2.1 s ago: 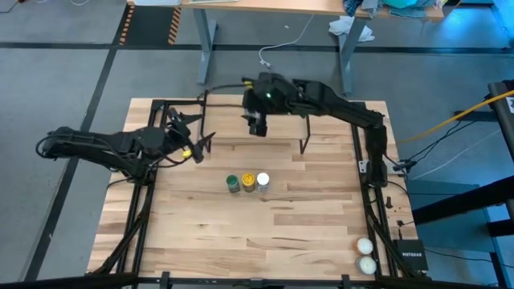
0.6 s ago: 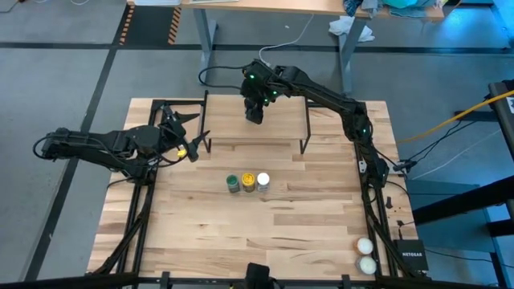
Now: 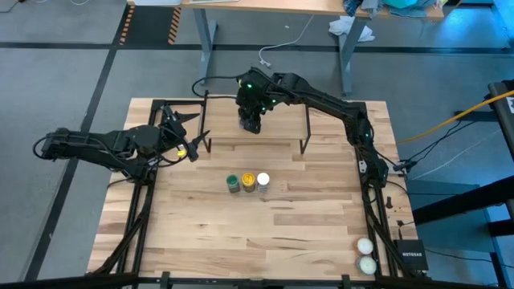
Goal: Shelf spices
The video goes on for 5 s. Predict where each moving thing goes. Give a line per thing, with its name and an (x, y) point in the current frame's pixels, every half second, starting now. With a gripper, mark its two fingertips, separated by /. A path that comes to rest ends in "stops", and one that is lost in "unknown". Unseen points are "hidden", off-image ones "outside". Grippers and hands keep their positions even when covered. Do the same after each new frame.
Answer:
black-lidded spice jar: (244, 121) hidden hidden hidden hidden (243, 202) (238, 207) (237, 206) hidden hidden hidden
robot's right gripper: (241, 120)/(243, 110) (248, 139)/(249, 126) (256, 184)/(257, 171) (250, 209)/(252, 197) (244, 211)/(246, 199) (239, 207)/(241, 196) (234, 211)/(234, 200) (233, 210)/(234, 197) stops

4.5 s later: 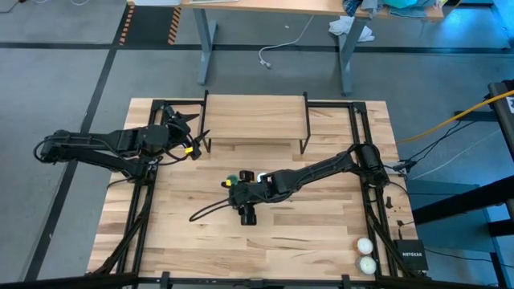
robot's left gripper: (199, 114)/(209, 129) (199, 114)/(209, 129) (200, 115)/(209, 129) (200, 115)/(210, 130) (201, 116)/(210, 130) (203, 119)/(212, 134) (214, 129)/(221, 144) (225, 134)/(231, 150) (221, 129)/(227, 145) (222, 129)/(227, 145) (219, 120)/(226, 136)
robot's right gripper: (233, 208)/(233, 195) (231, 209)/(232, 196) (231, 212)/(231, 199) (226, 212)/(228, 193) (225, 205)/(224, 187) (244, 173)/(244, 172) (283, 140)/(283, 140) (314, 154)/(314, 154) (324, 139)/(324, 139) (302, 162)/(302, 162) (296, 147)/(296, 147)

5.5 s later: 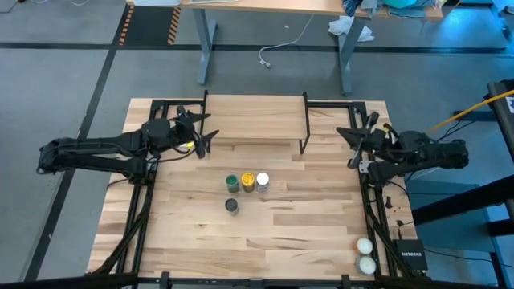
robot's left gripper: (211, 115)/(219, 130) (219, 122)/(224, 136) (229, 131)/(229, 133) (213, 122)/(213, 122) (202, 128)/(202, 128) (205, 135)/(205, 135) (211, 147)/(211, 147) (221, 149)/(221, 159) (226, 153)/(227, 166) (234, 172)/(232, 188) (233, 173)/(231, 188)
robot's right gripper: (335, 130)/(335, 130) (327, 149)/(327, 149) (318, 151)/(318, 151) (330, 136)/(330, 136) (327, 139)/(327, 139) (327, 137)/(327, 137) (328, 134)/(328, 134) (329, 132)/(329, 132) (335, 123)/(335, 123) stops

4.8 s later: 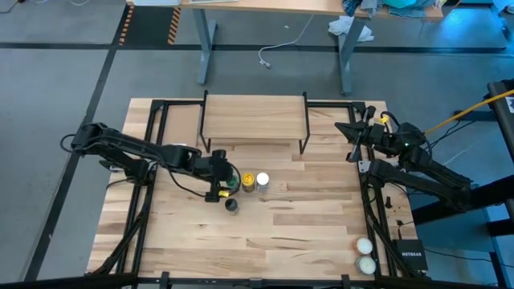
green-lidded spice jar: (233, 184) (233, 184) (233, 184) (233, 184) (233, 184) hidden hidden hidden (222, 101) stops
robot's left gripper: (233, 174)/(231, 188) (235, 171)/(233, 186) (235, 172)/(233, 187) (236, 174)/(234, 188) (236, 176)/(235, 186) (233, 171)/(232, 182) (234, 141)/(233, 152) (224, 99)/(224, 110) (222, 94)/(222, 104) (226, 93)/(226, 102) (228, 93)/(228, 103)

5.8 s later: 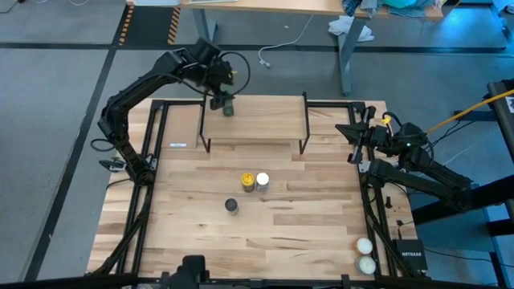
black-lidded spice jar: (232, 206) (232, 206) (232, 206) hidden hidden hidden (213, 200) hidden hidden hidden hidden
robot's left gripper: (233, 85)/(234, 98) (241, 134)/(236, 146) (229, 174)/(229, 189) (232, 192)/(231, 208) (234, 196)/(233, 211) (236, 198)/(234, 211) (227, 185)/(224, 195) (214, 125)/(214, 136) (212, 96)/(213, 107) (214, 96)/(215, 106) (216, 94)/(218, 107)

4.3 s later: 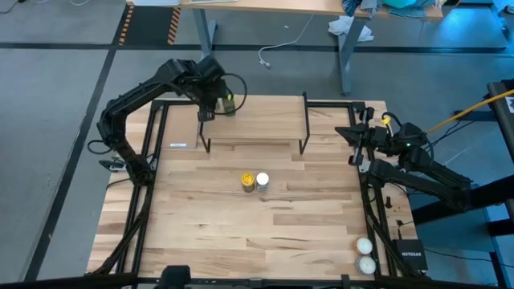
black-lidded spice jar: hidden hidden hidden hidden (224, 124) hidden hidden hidden hidden (236, 97) (239, 105)
robot's left gripper: (213, 95)/(214, 105) (216, 95)/(217, 105) (216, 95)/(219, 111) (215, 93)/(217, 109) (216, 96)/(218, 112) (218, 111)/(215, 127) (219, 109)/(215, 123) (221, 115)/(217, 127) (221, 111)/(220, 117) (231, 98)/(233, 104) (242, 105)/(244, 111)

